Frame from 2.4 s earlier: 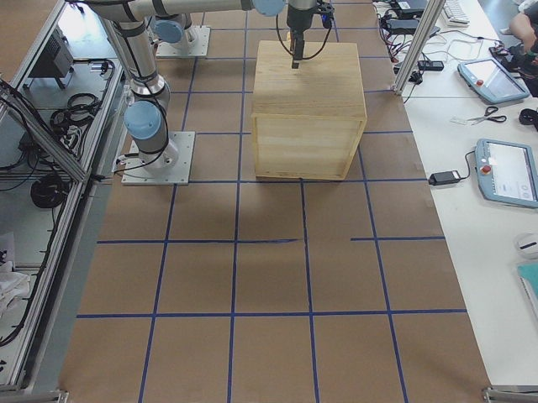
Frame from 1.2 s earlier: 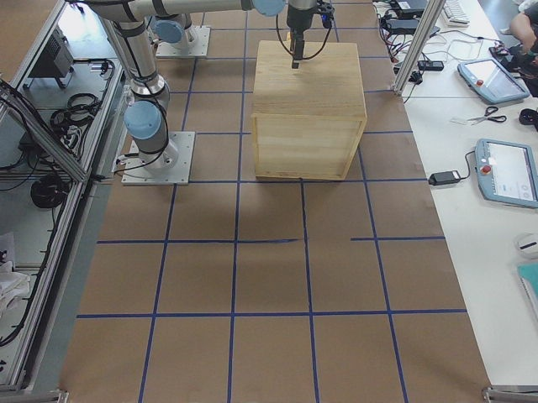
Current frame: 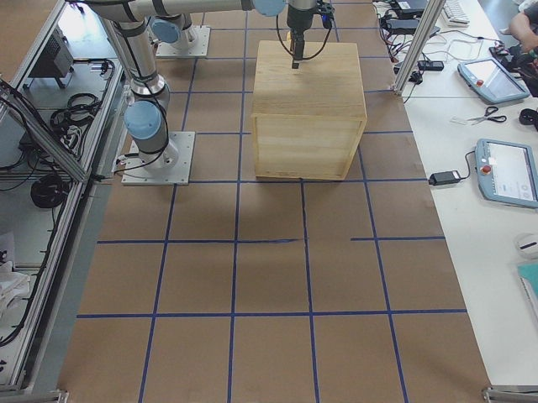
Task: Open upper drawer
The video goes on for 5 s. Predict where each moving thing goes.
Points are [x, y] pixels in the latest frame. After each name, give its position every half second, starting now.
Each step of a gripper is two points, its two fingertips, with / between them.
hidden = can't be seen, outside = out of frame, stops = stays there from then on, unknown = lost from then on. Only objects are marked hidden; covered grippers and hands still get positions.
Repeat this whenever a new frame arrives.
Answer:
robot's left gripper: [309, 10]/[313, 17] [316, 34]/[322, 39] [313, 45]/[318, 49] [311, 49]/[316, 54] [310, 51]/[314, 55] [308, 53]/[312, 58] [307, 55]/[311, 59] [306, 56]/[310, 61] [303, 57]/[306, 63] [305, 53]/[306, 60] [308, 48]/[309, 55]

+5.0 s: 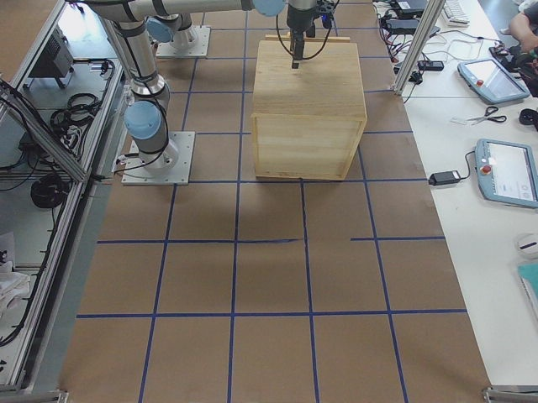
wooden upper drawer: [308, 72] [308, 63] [308, 54] [308, 49] [308, 46] [308, 44] stops
robot's left gripper: [308, 48]/[309, 55] [311, 38]/[312, 45] [311, 30]/[314, 37] [311, 25]/[315, 31] [312, 22]/[315, 28] [312, 18]/[316, 25] [311, 14]/[316, 20] outside/[309, 2] outside outside outside

